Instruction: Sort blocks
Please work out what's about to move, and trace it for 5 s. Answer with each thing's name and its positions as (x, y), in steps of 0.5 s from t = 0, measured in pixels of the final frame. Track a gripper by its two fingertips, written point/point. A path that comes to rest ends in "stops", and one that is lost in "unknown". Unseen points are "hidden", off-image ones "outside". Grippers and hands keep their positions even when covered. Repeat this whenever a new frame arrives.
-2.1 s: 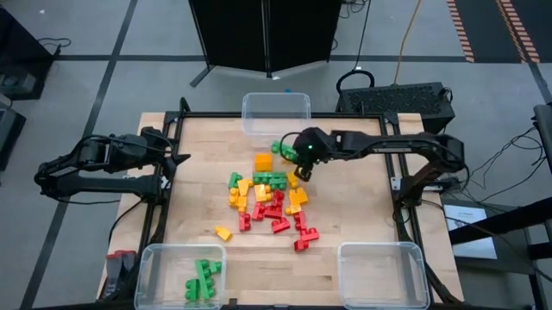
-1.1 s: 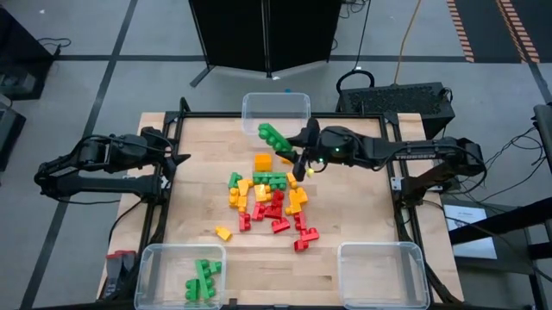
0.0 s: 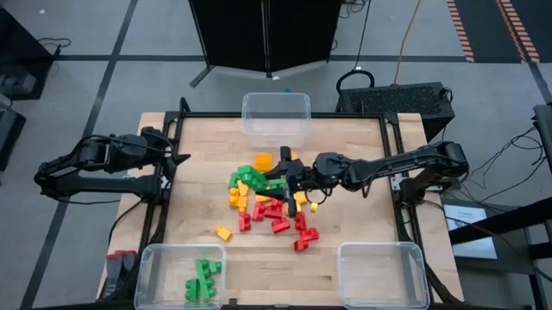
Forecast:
long green block: (253, 179) (220, 195) (200, 217) (197, 240) (196, 244) (196, 245) (196, 248) (196, 253) (196, 255) (195, 255) (190, 255)
robot's right gripper: (255, 190)/(254, 180) (225, 205)/(222, 194) (207, 226)/(204, 215) (205, 246)/(201, 236) (205, 250)/(201, 239) (204, 251)/(200, 241) (205, 254)/(201, 244) (204, 259)/(200, 249) (206, 261)/(202, 251) (201, 260)/(197, 250) (199, 259)/(195, 248)

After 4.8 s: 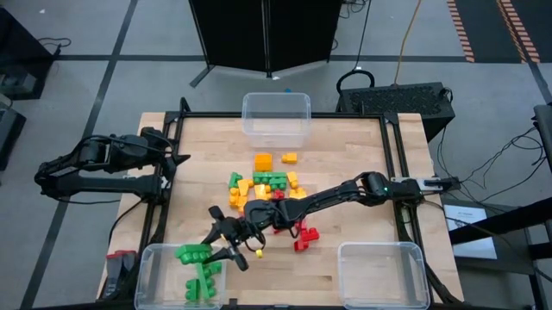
long green block: (193, 253) (185, 257) (192, 261) (199, 264) (184, 271) (180, 273) stops
robot's right gripper: (200, 260)/(196, 249) (193, 264)/(188, 254) (199, 269)/(195, 260) (203, 268)/(198, 254) (199, 261)/(195, 248) (235, 180)/(235, 168) (256, 166)/(257, 156) (261, 172)/(260, 158) (263, 175)/(263, 161) (264, 170)/(265, 163) (266, 169)/(266, 169)

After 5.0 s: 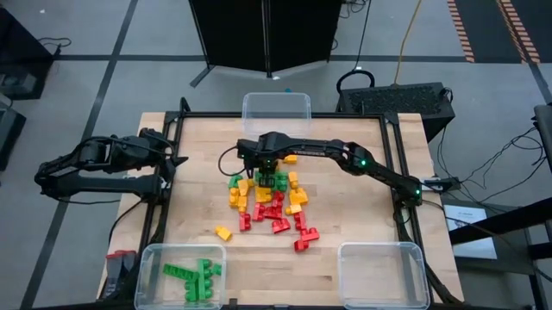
square yellow block: hidden hidden (250, 139) hidden hidden hidden (266, 124) (269, 135) stops
robot's right gripper: (266, 169)/(266, 169) (262, 168)/(262, 168) (247, 144)/(247, 144) (253, 105)/(253, 105) (262, 115)/(262, 115) (263, 119)/(264, 118) (263, 121)/(266, 116) (270, 109)/(273, 100) (284, 196)/(283, 185) (298, 244)/(296, 233) (298, 258)/(294, 239)

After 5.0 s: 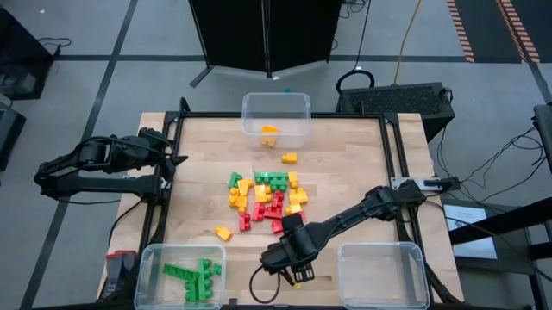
red block: hidden hidden hidden hidden hidden hidden hidden hidden hidden (359, 257) (361, 273)
robot's right gripper: (298, 258)/(294, 239) (300, 254)/(295, 236) (305, 250)/(301, 231) (300, 247)/(298, 229) (302, 256)/(298, 239) (301, 256)/(297, 239) (298, 248)/(296, 240) (297, 245)/(296, 238) (315, 232)/(315, 223) (354, 254)/(356, 245) (361, 275)/(364, 267)

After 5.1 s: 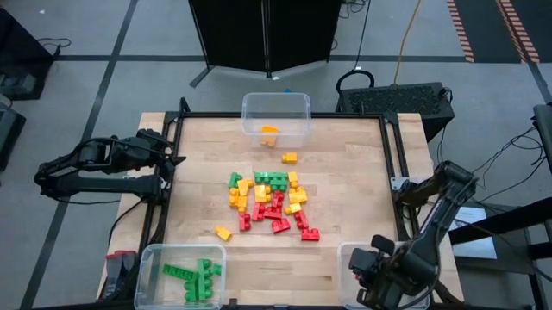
robot's right gripper: (361, 277)/(363, 269) (359, 279)/(361, 270) (360, 284)/(363, 272) (346, 252)/(349, 241) (305, 223)/(308, 208) (312, 246)/(313, 223) (307, 244)/(308, 222) (309, 243)/(310, 222) (310, 243)/(313, 224) (311, 238)/(312, 229) (309, 245)/(309, 236)

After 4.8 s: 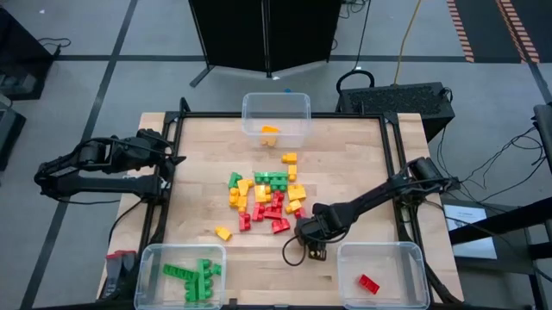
red block: hidden hidden (321, 237) (356, 262) (364, 274) (363, 270) (368, 274) (373, 279) (373, 279) (375, 278) (376, 276)
robot's right gripper: (312, 242)/(313, 233) (304, 241)/(304, 231) (326, 244)/(328, 231) (365, 267)/(369, 256) (369, 281)/(374, 271) (368, 273)/(373, 264) (376, 278)/(379, 268) (375, 285)/(378, 274) (377, 285)/(381, 275) (377, 285)/(382, 274) (373, 301)/(377, 291)

